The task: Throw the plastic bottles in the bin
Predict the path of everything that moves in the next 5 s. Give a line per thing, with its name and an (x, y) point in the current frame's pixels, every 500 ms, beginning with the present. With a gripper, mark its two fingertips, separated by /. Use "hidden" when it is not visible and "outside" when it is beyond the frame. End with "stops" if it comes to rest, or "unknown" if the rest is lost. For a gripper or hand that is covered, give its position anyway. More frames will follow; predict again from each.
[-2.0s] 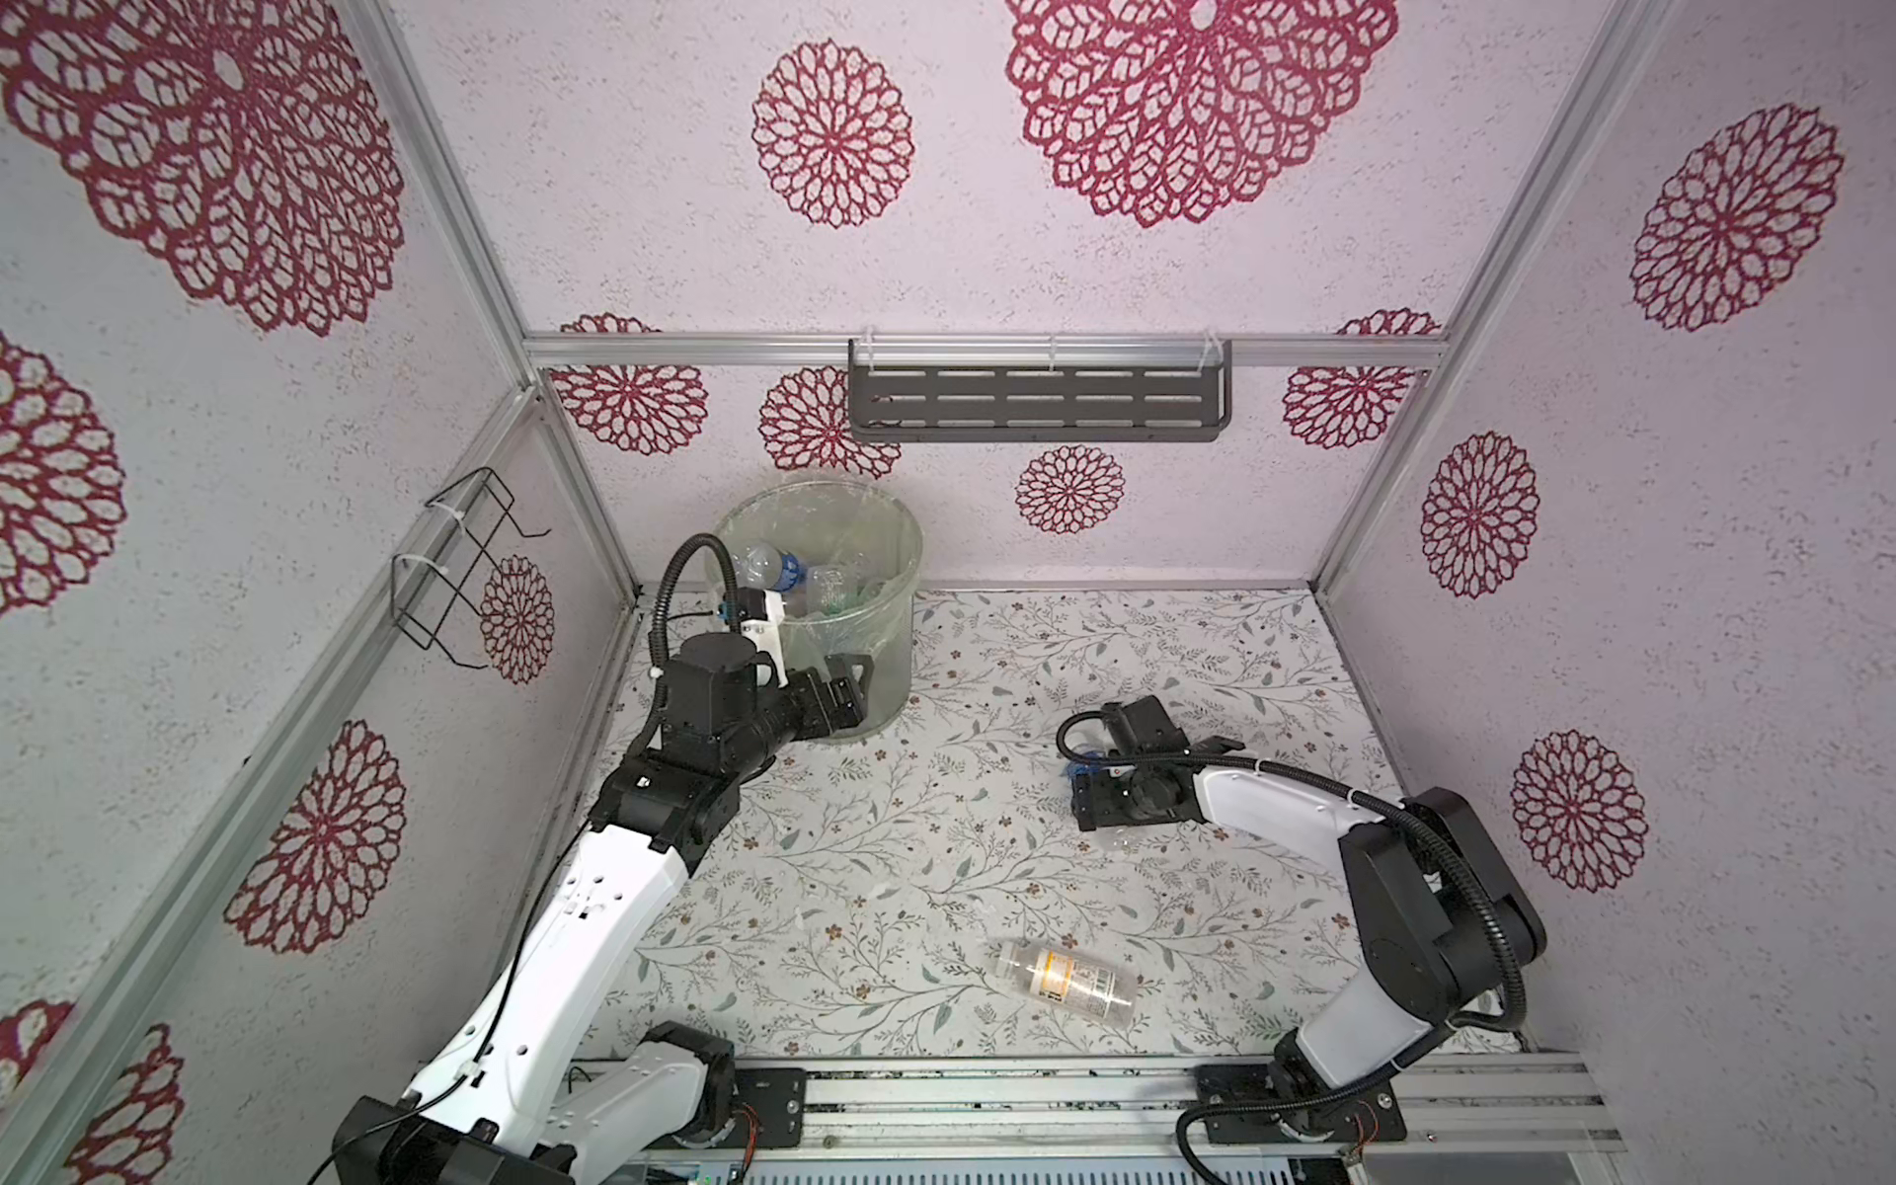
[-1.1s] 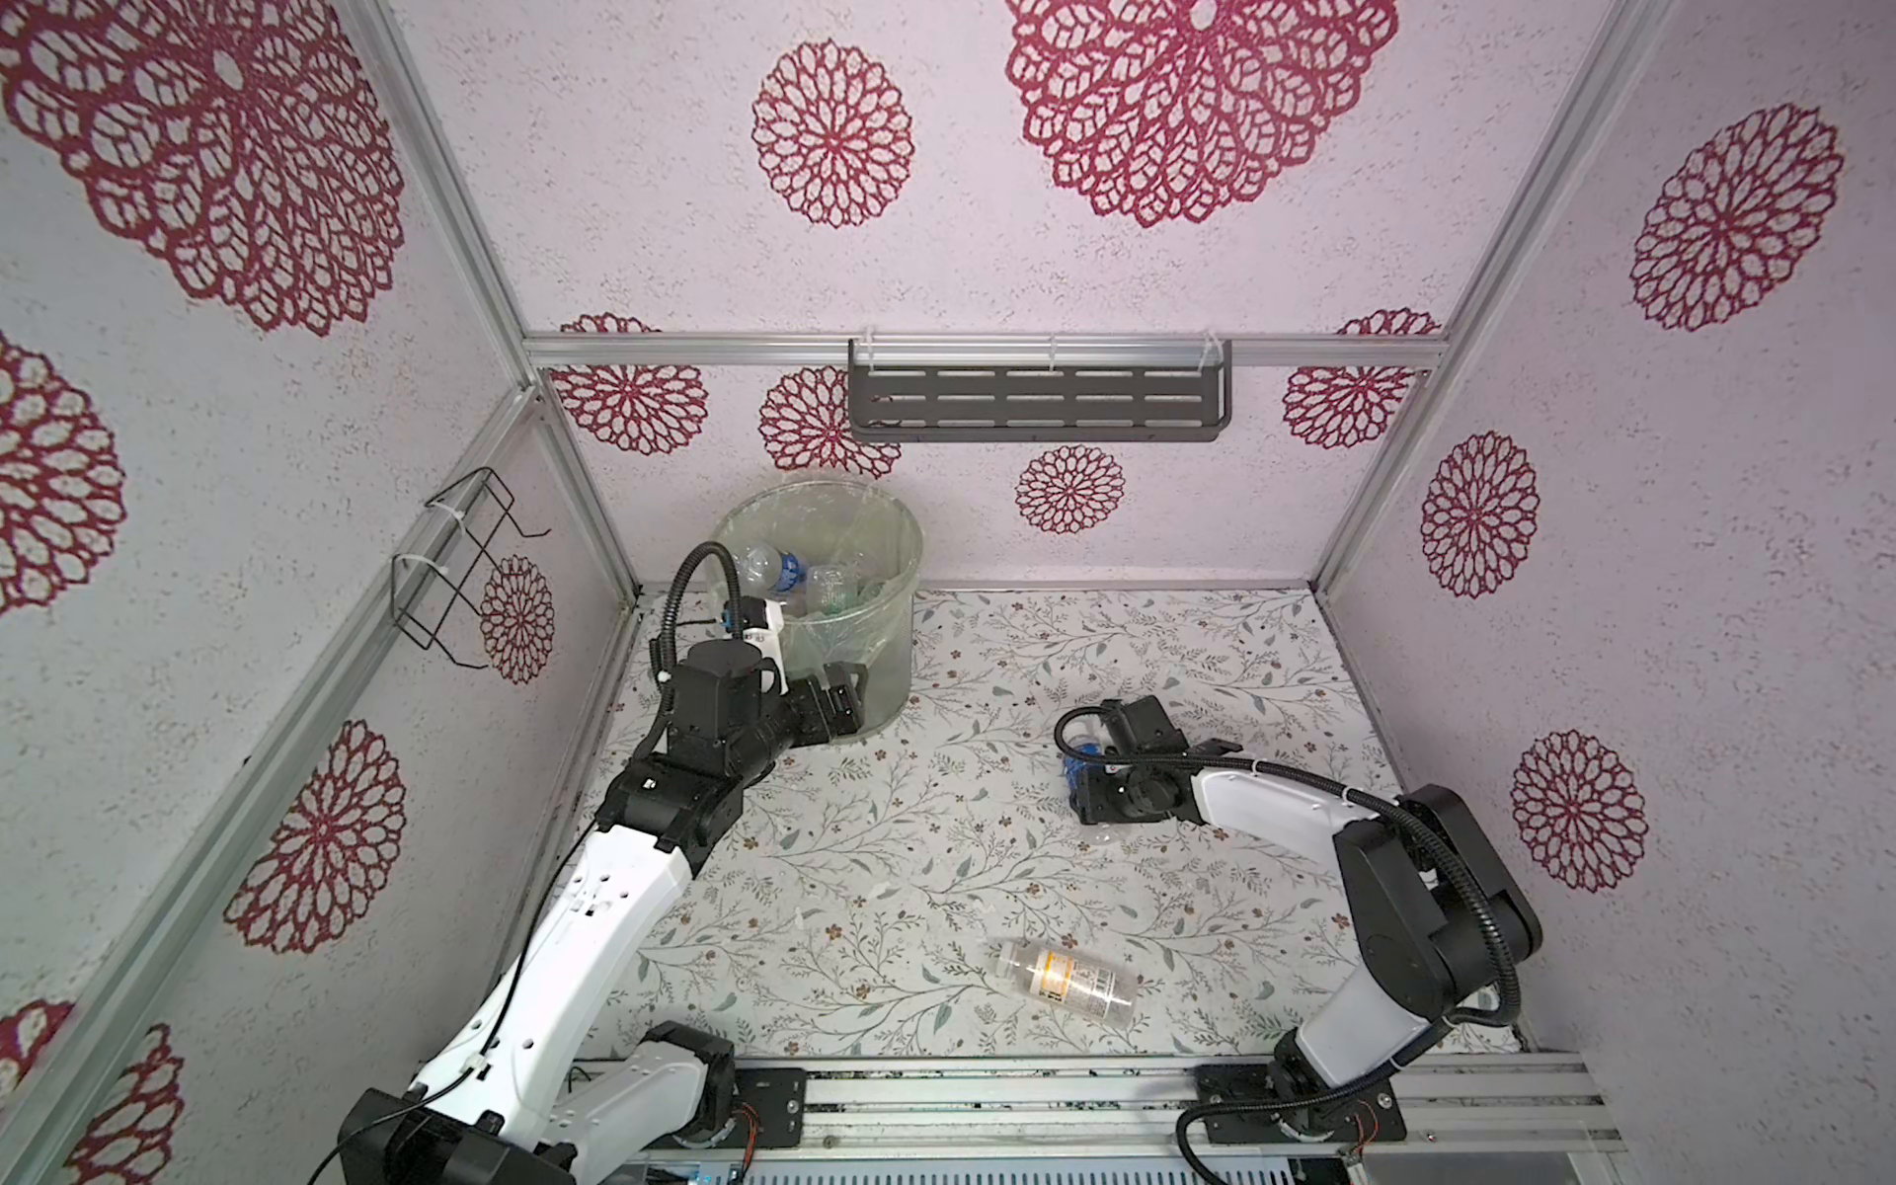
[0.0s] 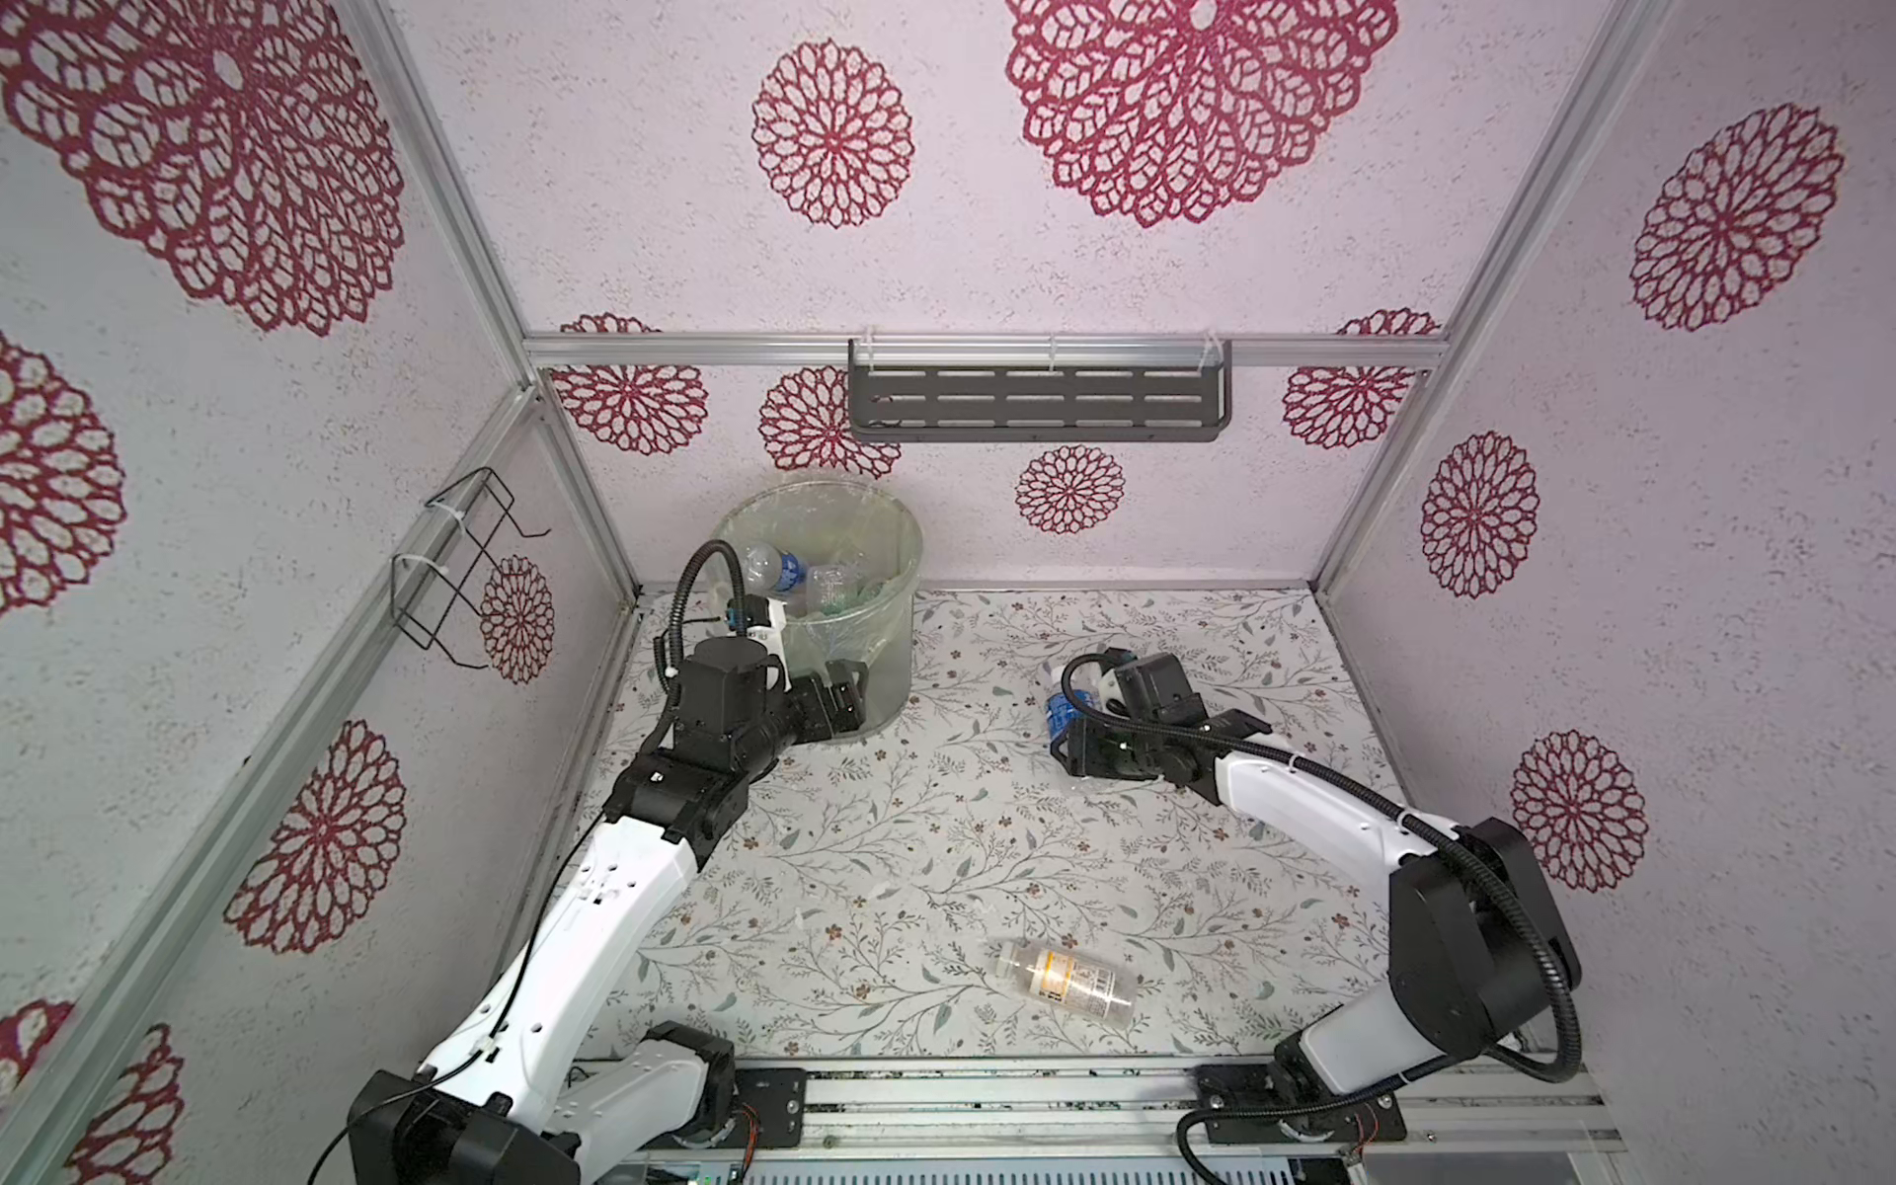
clear bottle with blue label: (1066, 726) (1042, 672) (1018, 618) (1012, 589) (1011, 576) (911, 537) (836, 538) (844, 560) stops
left gripper: (856, 726)/(862, 670) (861, 732)/(868, 677) (866, 738)/(874, 684) (857, 752)/(866, 695) (839, 771)/(844, 712) (826, 768)/(825, 709) (825, 762)/(826, 701) (846, 768)/(853, 707) (883, 778)/(896, 719) (948, 818)/(973, 762) (992, 869)/(1028, 817)
right gripper: (1066, 770)/(1058, 735) (1042, 726)/(1029, 689) (1018, 681)/(1000, 643) (1015, 665)/(991, 624) (1017, 662)/(991, 616) (936, 614)/(911, 569) (912, 597)/(884, 547) (989, 643)/(960, 590) (1054, 695)/(1031, 647) (1073, 724)/(1052, 677) (1095, 737)/(1079, 686)

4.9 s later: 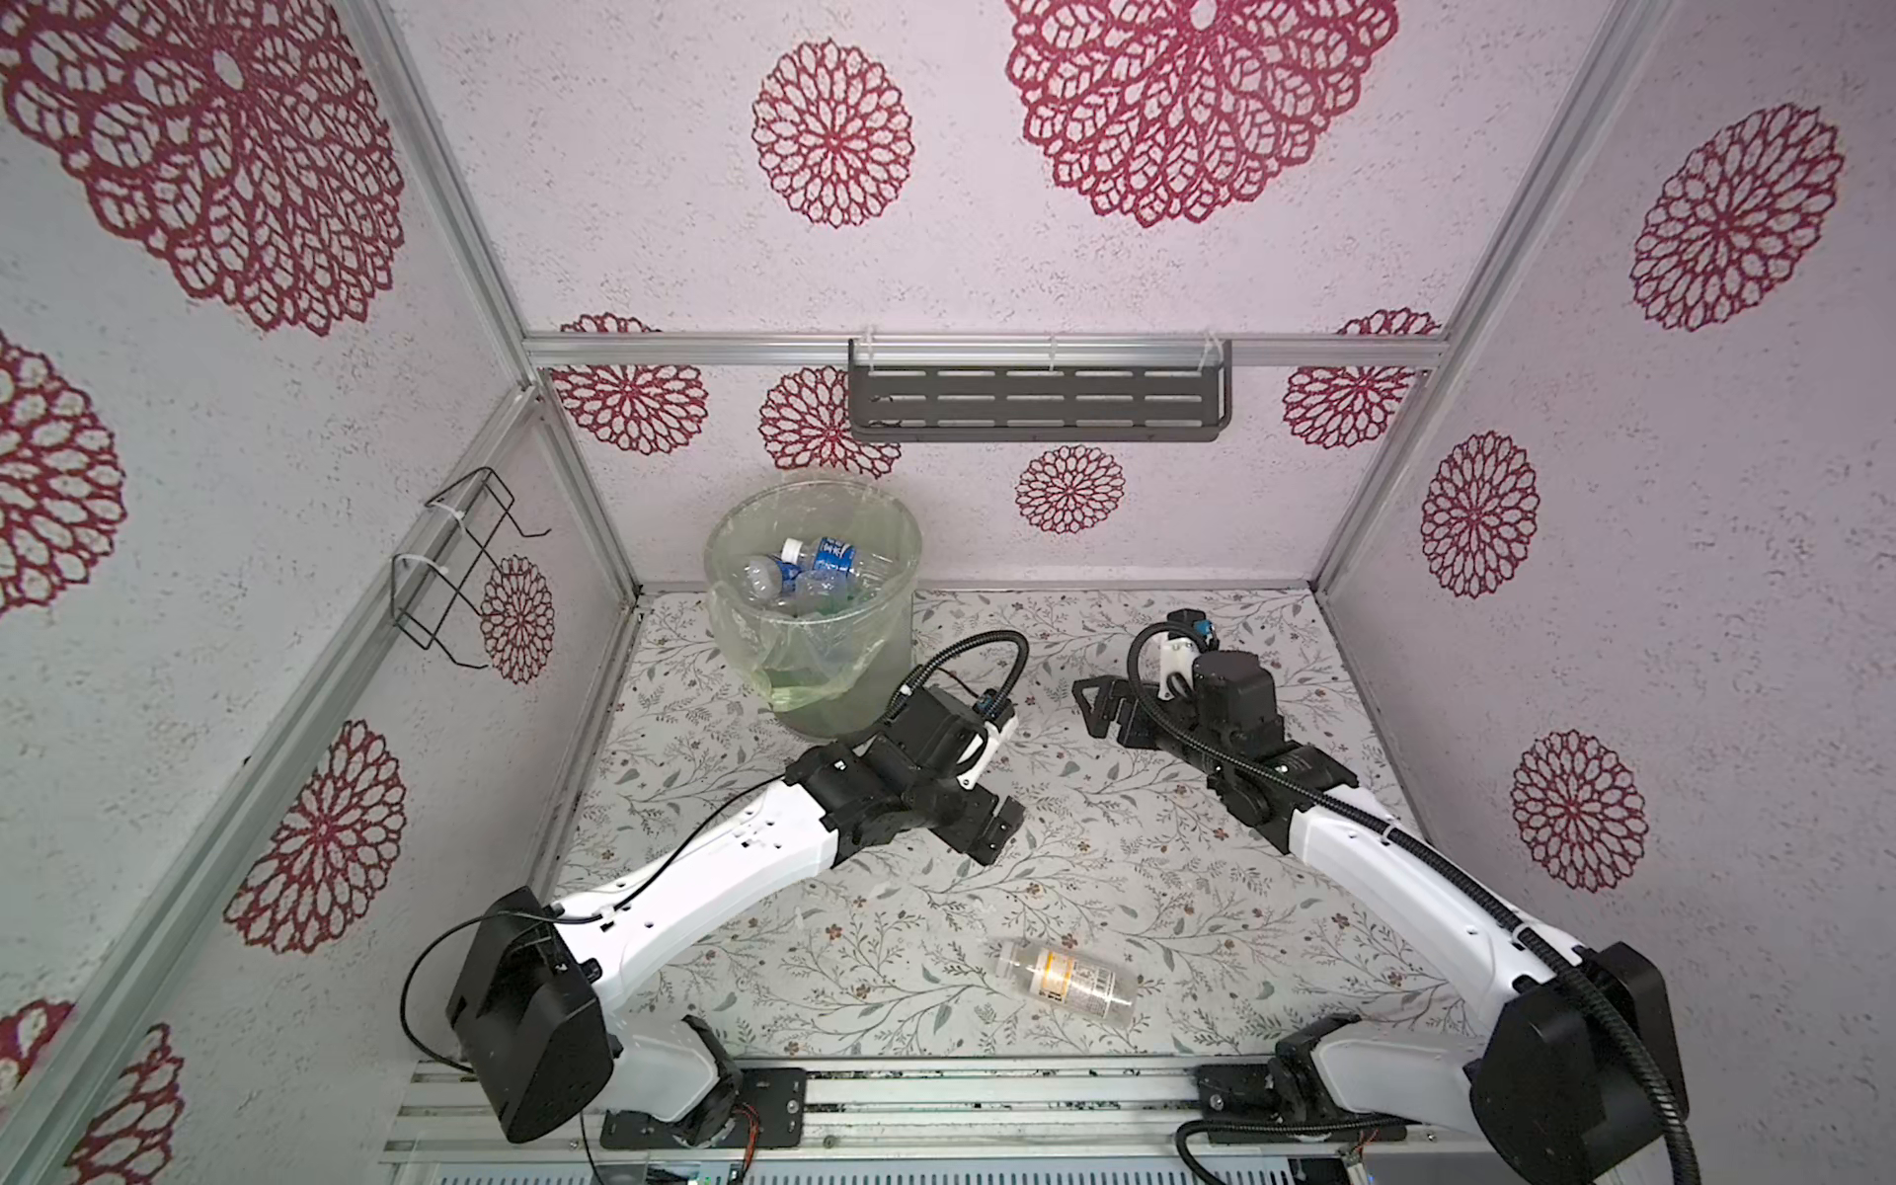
clear bottle with orange label: (1070, 975) (1070, 975) (1070, 975) (1070, 975) (1070, 975) (1070, 956) hidden hidden hidden (983, 712) (893, 670)
left gripper: (986, 862)/(1022, 809) (1023, 915)/(1062, 869) (1041, 960)/(1085, 920) (1052, 997)/(1102, 965) (1046, 1016)/(1102, 989) (1046, 1006)/(1098, 979) (1041, 961)/(1087, 930) (1028, 889)/(1066, 852) (1013, 815)/(1043, 772) (986, 752)/(1007, 702) (907, 734)/(918, 672)
right gripper: (1093, 735)/(1075, 684) (1108, 750)/(1100, 699) (1136, 766)/(1122, 716) (1155, 779)/(1141, 726) (1158, 782)/(1152, 726) (1165, 784)/(1161, 726) (1167, 785)/(1164, 726) (1155, 775)/(1153, 719) (1141, 763)/(1140, 711) (1128, 752)/(1128, 705) (1127, 752)/(1127, 705)

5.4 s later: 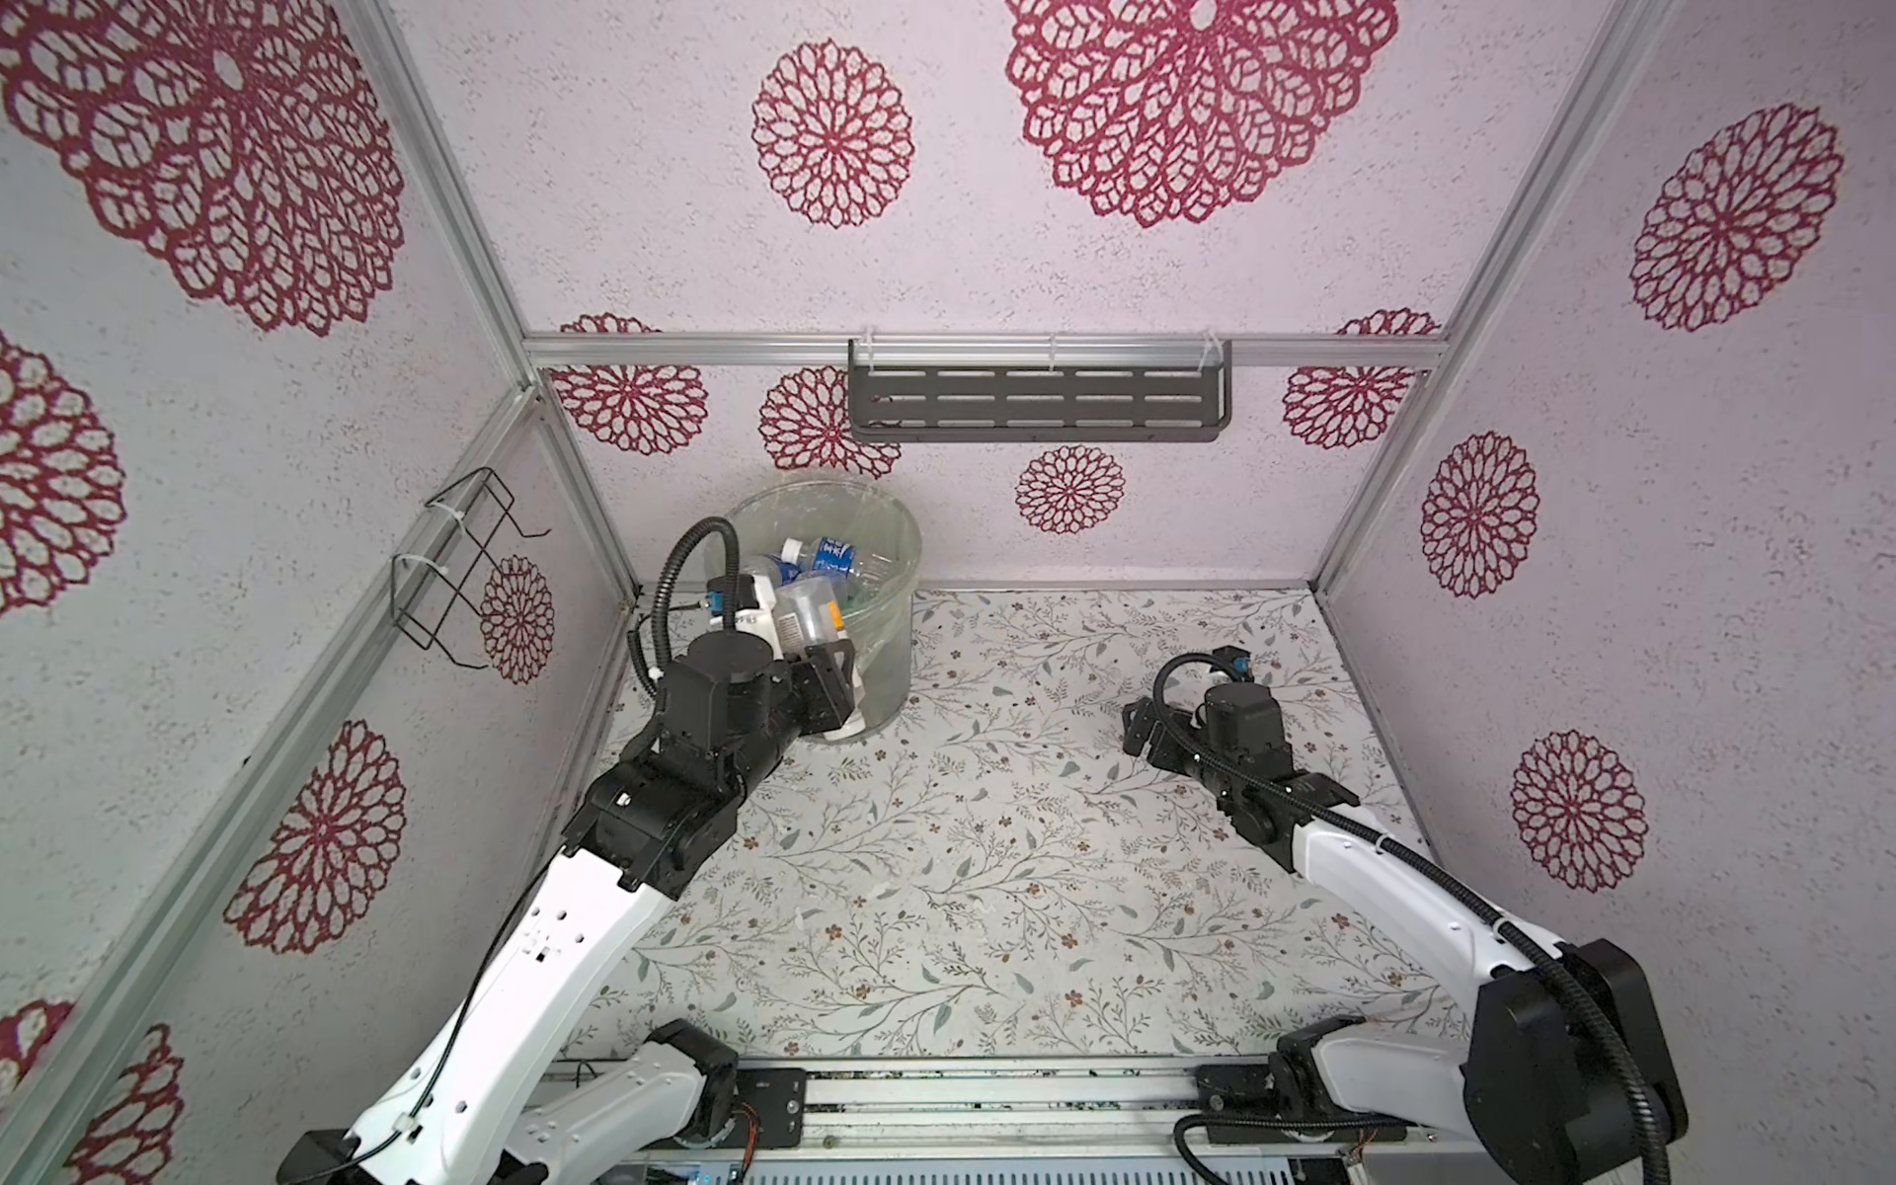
clear bottle with orange label: (821, 637) (784, 567) (774, 586) stops
left gripper: (844, 720)/(847, 649) (806, 601)/(787, 545) (800, 514)/(767, 463) (764, 588)/(731, 540) (763, 672)/(733, 624) (764, 731)/(734, 685) (747, 767)/(719, 723) stops
right gripper: (1126, 752)/(1126, 705) (1123, 750)/(1123, 703) (1132, 742)/(1132, 695) (1137, 745)/(1137, 698) (1151, 750)/(1157, 703) (1183, 781)/(1192, 732) (1202, 796)/(1212, 753) (1208, 790)/(1291, 782) (1213, 781)/(1338, 791) (1221, 763)/(1347, 774) (1221, 766)/(1344, 780)

